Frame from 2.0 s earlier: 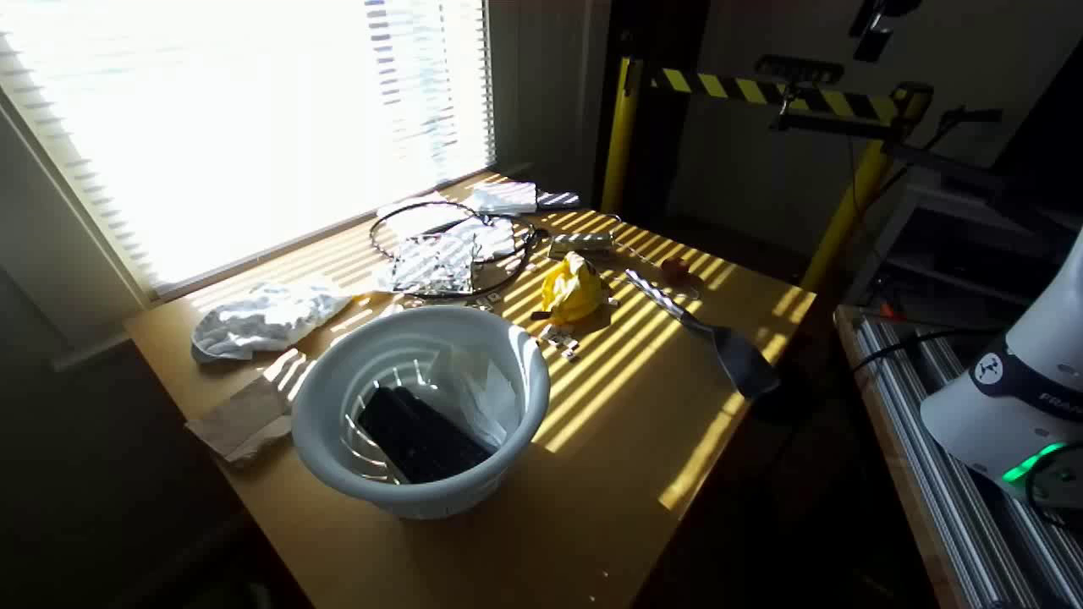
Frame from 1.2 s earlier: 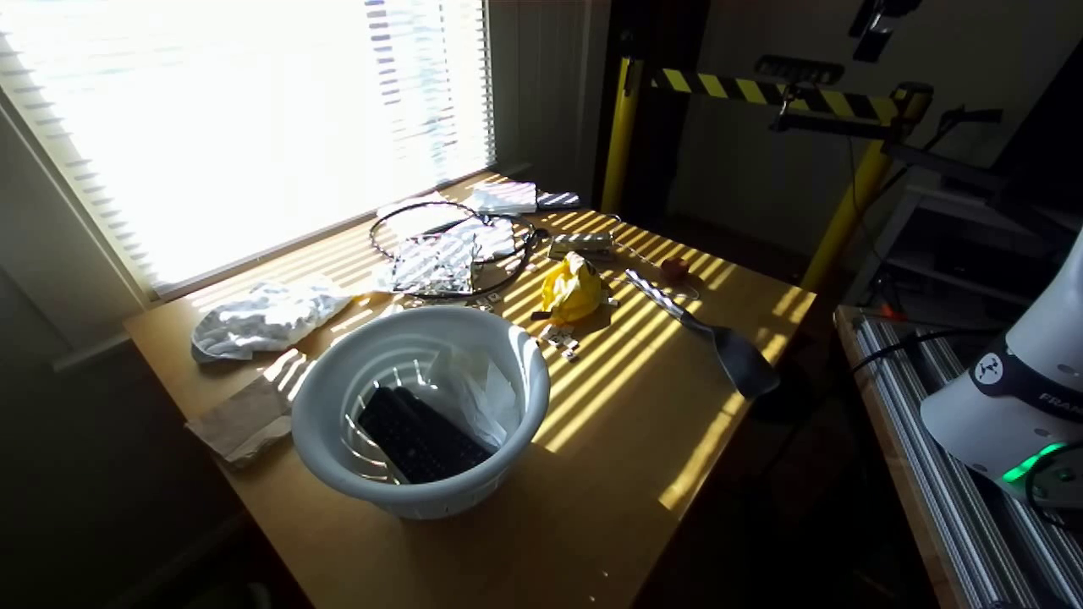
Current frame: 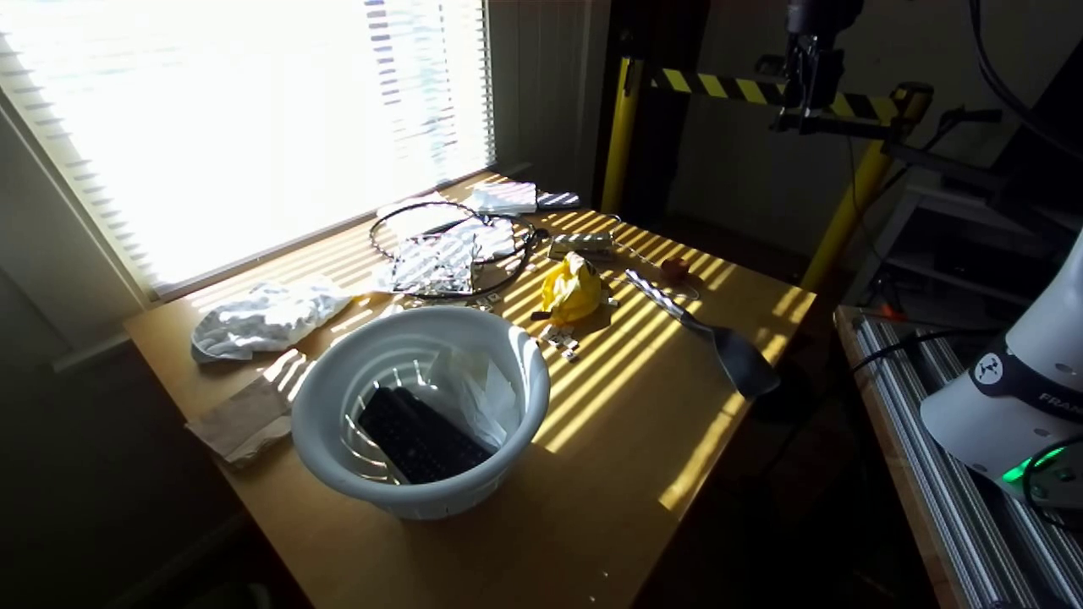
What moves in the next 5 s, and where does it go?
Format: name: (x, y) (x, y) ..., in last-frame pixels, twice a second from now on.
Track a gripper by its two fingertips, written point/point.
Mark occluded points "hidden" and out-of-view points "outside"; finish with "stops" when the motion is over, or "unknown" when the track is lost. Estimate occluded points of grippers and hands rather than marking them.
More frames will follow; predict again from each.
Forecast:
gripper: (792, 105)/(804, 130) (780, 109)/(805, 137) (745, 143)/(782, 164) (730, 181)/(773, 194) (722, 178)/(765, 193) (693, 204)/(733, 217) (665, 239)/(702, 252) (660, 242)/(696, 256) (656, 248)/(689, 267) (660, 254)/(692, 274) (659, 257)/(687, 275)

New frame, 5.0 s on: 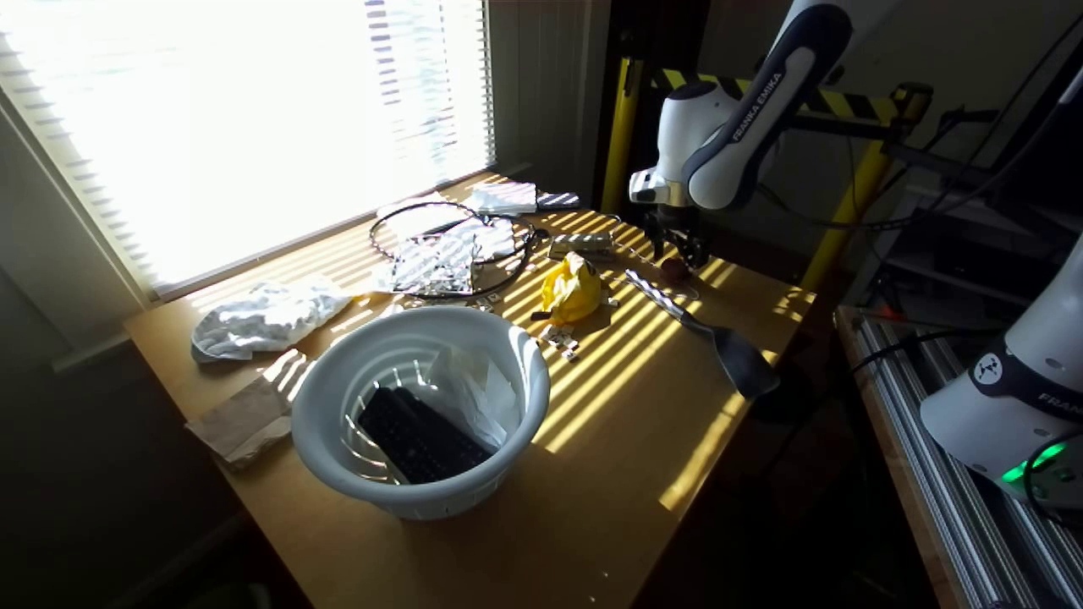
small reddish-brown block: (674, 271) (670, 267) (642, 237) (611, 205) (569, 193) (494, 237) (420, 294) (396, 351) (422, 382) (440, 398) (440, 398)
gripper: (659, 257)/(687, 275) (661, 261)/(681, 274) (632, 226)/(656, 240) (574, 189)/(597, 211) (579, 173)/(601, 197) (520, 184)/(542, 212) (388, 289)/(427, 317) (380, 355)/(423, 366) (404, 369)/(444, 370) (387, 350)/(449, 349) (326, 269)/(400, 277)

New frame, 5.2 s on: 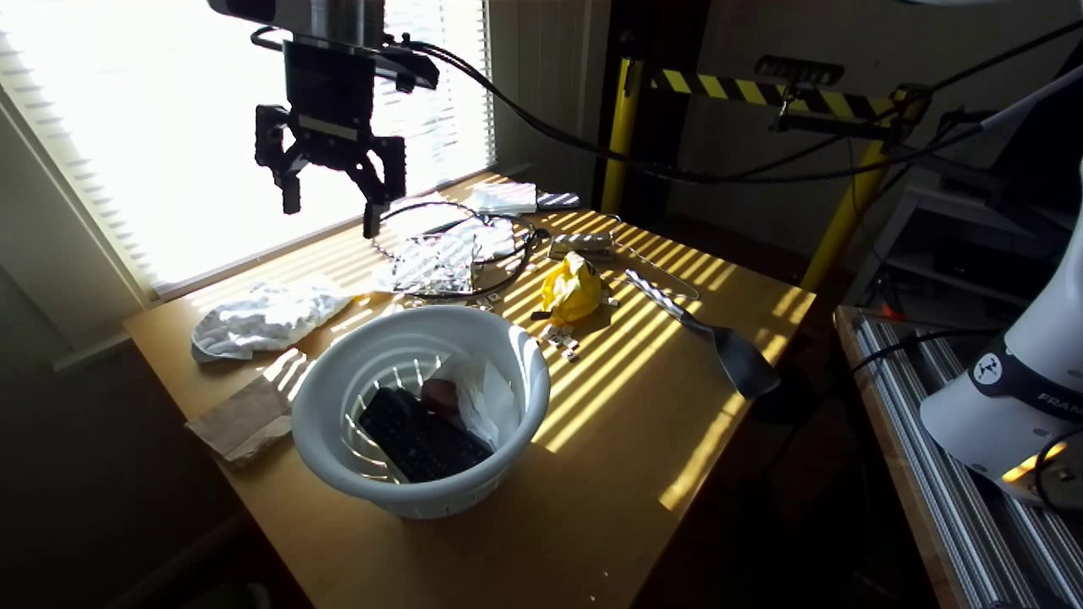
gripper: (300, 212)/(372, 233) (336, 160)/(379, 197) (417, 181)/(437, 218) (446, 183)/(459, 222) (475, 196)/(480, 237) (463, 199)/(467, 241) (475, 211)/(463, 252) (470, 229)/(458, 270) (456, 240)/(454, 281) (468, 238)/(470, 279) (468, 240)/(475, 282)

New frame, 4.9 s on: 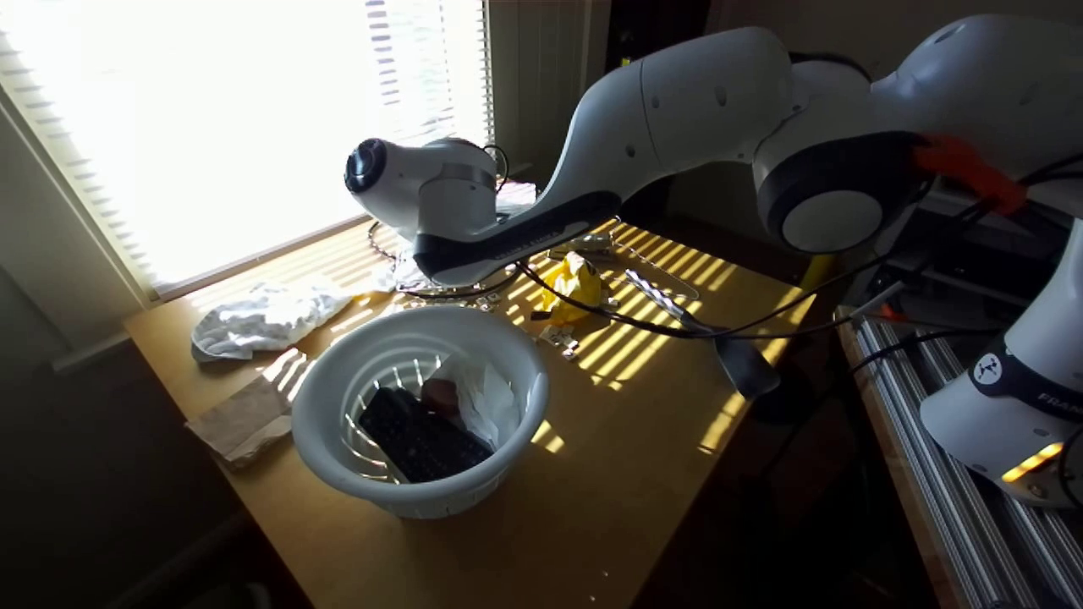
gripper: (471, 235)/(475, 277) (459, 239)/(466, 281) (460, 230)/(467, 272) (456, 226)/(463, 270) (474, 222)/(481, 265) (489, 221)/(495, 260) (469, 217)/(472, 235) (467, 214)/(467, 216) (446, 174)/(445, 176) (420, 148)/(419, 149) (392, 151)/(391, 151)

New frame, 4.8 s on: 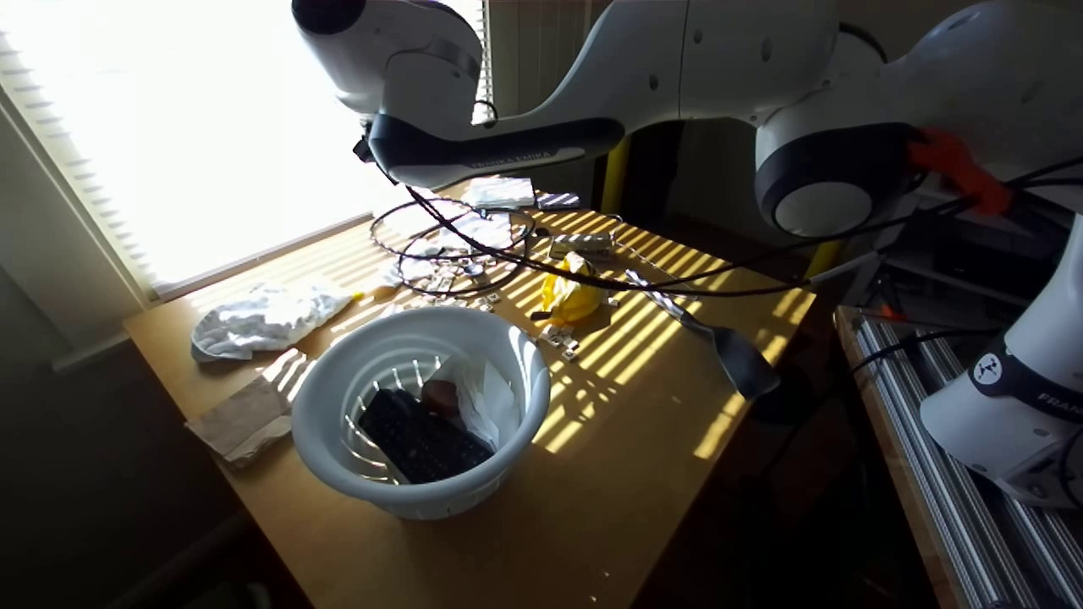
gripper: (402, 149)/(400, 149) (373, 157)/(371, 157) (383, 180)/(381, 181) (377, 198)/(376, 199) (368, 209)/(366, 210) (374, 194)/(372, 194) (378, 207)/(377, 208) (382, 213)/(380, 213) (369, 221)/(368, 221) (381, 227)/(380, 228) (394, 221)/(392, 222)

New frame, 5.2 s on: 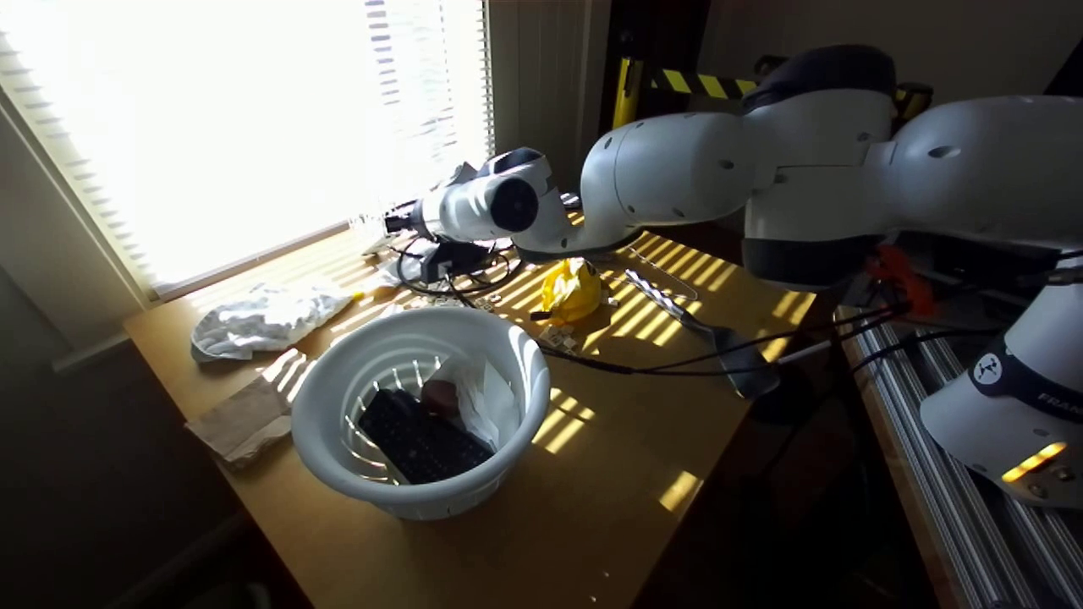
clear crinkled plastic tray: (381, 230) (392, 240) (381, 241) (368, 241) (361, 244) (367, 251) (371, 255) (374, 259) stops
gripper: (397, 224)/(396, 225) (415, 281)/(414, 281) (415, 280)/(414, 281) (405, 270)/(404, 270) (398, 271)/(398, 271) (406, 290)/(405, 291) (412, 279)/(398, 287) (418, 260)/(387, 282) (407, 251)/(369, 271) (436, 251)/(397, 260) (445, 250)/(408, 257)

